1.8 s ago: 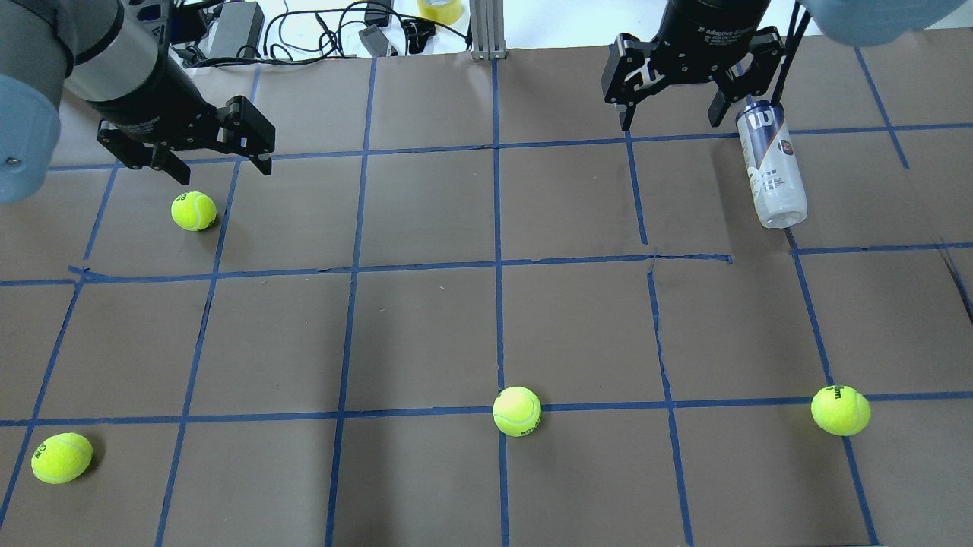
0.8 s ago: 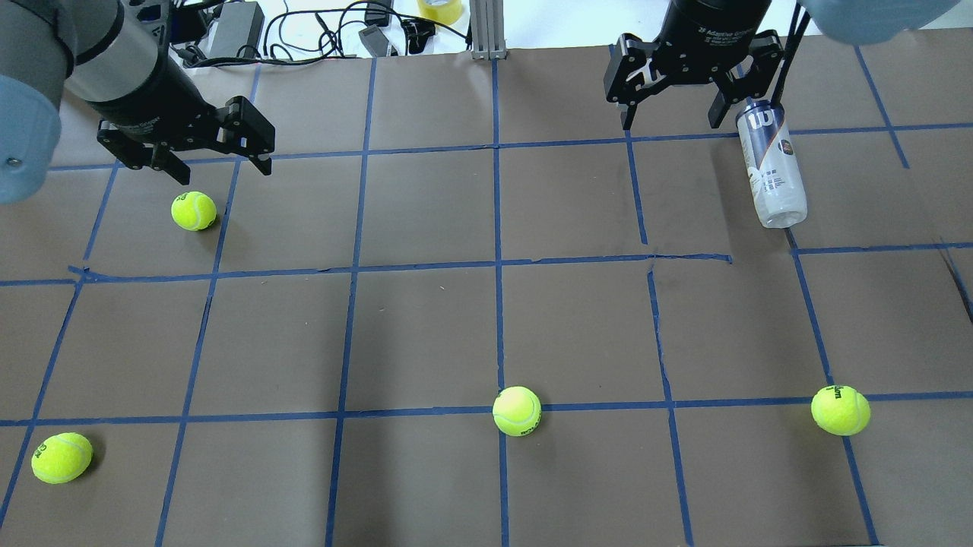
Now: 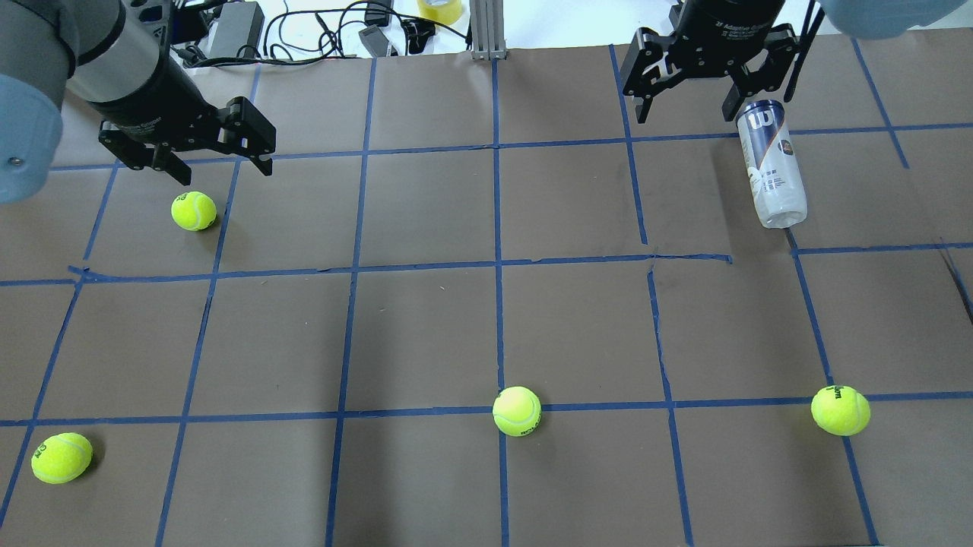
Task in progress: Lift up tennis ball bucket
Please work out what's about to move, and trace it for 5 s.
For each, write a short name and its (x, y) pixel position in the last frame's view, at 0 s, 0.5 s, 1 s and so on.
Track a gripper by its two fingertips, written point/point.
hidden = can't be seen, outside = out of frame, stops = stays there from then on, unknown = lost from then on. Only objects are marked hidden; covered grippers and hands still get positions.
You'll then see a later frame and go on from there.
white and blue tennis ball can: (771, 164) (771, 164) (771, 164) (771, 164) (771, 164) (771, 164) (771, 164) (775, 164) (754, 150) (692, 150) (613, 152)
robot's left gripper: (192, 179)/(267, 169) (192, 179)/(267, 169) (192, 179)/(267, 170) (192, 179)/(267, 169) (191, 179)/(266, 169) (190, 178)/(265, 168) (190, 178)/(265, 169) (190, 179)/(265, 169) (190, 179)/(265, 169) (188, 178)/(263, 168) (172, 175)/(248, 165)
robot's right gripper: (644, 117)/(724, 115) (706, 101)/(778, 105) (741, 110)/(800, 119) (735, 118)/(790, 125) (744, 132)/(799, 136) (749, 150)/(801, 154) (747, 155)/(798, 158) (750, 155)/(792, 156) (731, 146)/(769, 142) (667, 152)/(700, 137) (589, 160)/(616, 137)

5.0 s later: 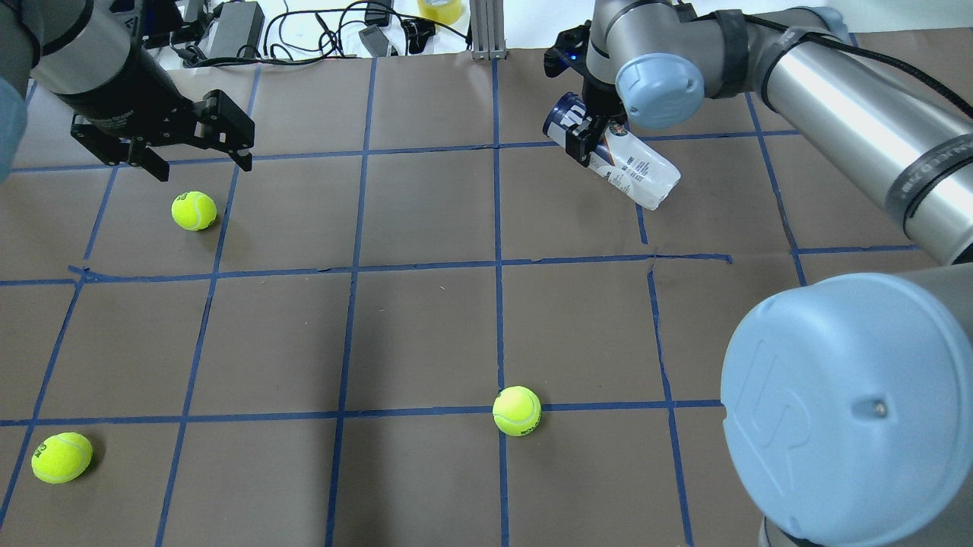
white and blue tennis ball can: (611, 152) (561, 161) (486, 187) (450, 219) (426, 240) (422, 245) stops
robot's left gripper: (171, 175)/(247, 165) (126, 170)/(203, 157) (89, 166)/(167, 148) (78, 160)/(156, 142) (76, 161)/(154, 142) (79, 163)/(156, 143) (82, 162)/(159, 142) (92, 164)/(167, 144) (106, 165)/(178, 143) (169, 188)/(230, 168) (240, 208)/(286, 190)
robot's right gripper: (588, 160)/(615, 137) (539, 174)/(556, 145) (470, 210)/(478, 175) (426, 249)/(427, 213) (415, 265)/(414, 227) (414, 268)/(413, 228) (414, 273)/(413, 226) (412, 265)/(411, 217) (440, 238)/(442, 187) (527, 165)/(543, 113) (613, 118)/(647, 69)

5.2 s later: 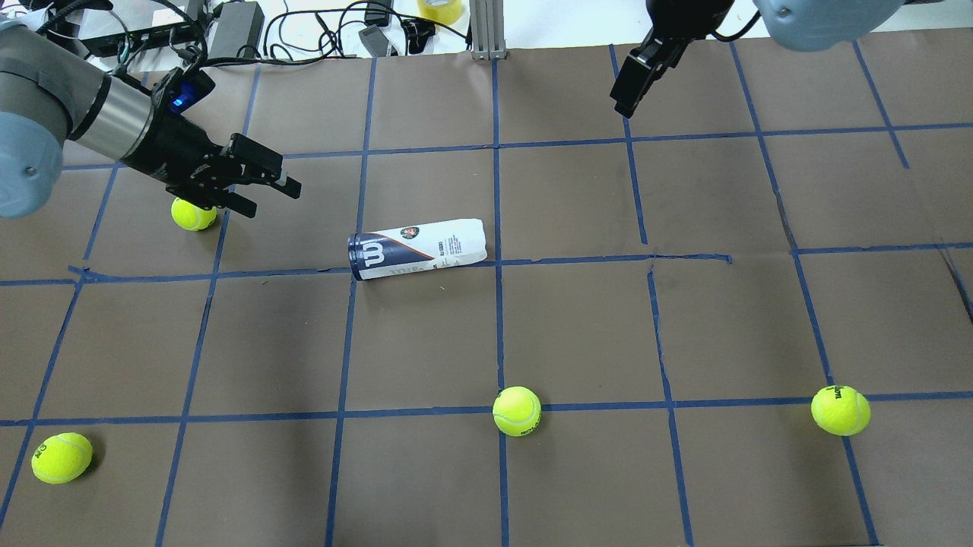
white and blue tennis ball can: (418, 249) (418, 249) (418, 249) (418, 249) (418, 249) (418, 249) (418, 248) (418, 247) (414, 235) (412, 211) (415, 178)
robot's left gripper: (256, 212)/(297, 193) (293, 227)/(326, 208) (327, 246)/(353, 223) (346, 263)/(368, 237) (351, 265)/(372, 238) (356, 262)/(376, 235) (363, 262)/(380, 238) (374, 254)/(378, 248) (373, 233)/(373, 233) (377, 189)/(377, 189) (388, 146)/(388, 146)
robot's right gripper: (624, 111)/(666, 65) (654, 97)/(721, 65) (661, 101)/(739, 87) (659, 103)/(739, 103) stops

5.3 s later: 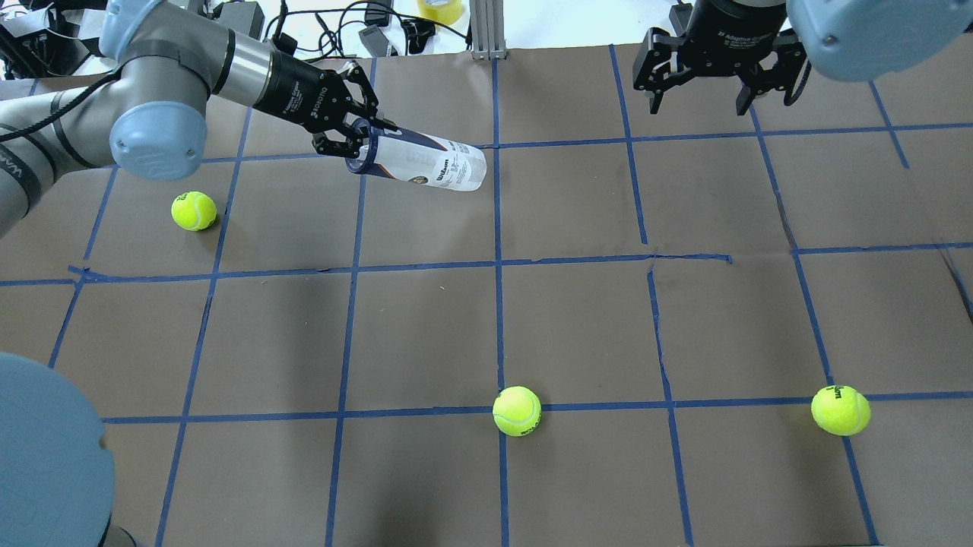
white and blue tennis ball can: (417, 158) (395, 164) (380, 186) (367, 193) (367, 187) stops
robot's left gripper: (393, 132)/(393, 132) (388, 134)/(388, 134) (383, 164)/(383, 164) (371, 168)/(371, 168) (374, 163)/(374, 163) (376, 166)/(378, 166) (350, 158)/(405, 153) (344, 151)/(405, 145) (308, 134)/(376, 127) (215, 129)/(289, 124) (183, 167)/(260, 166)

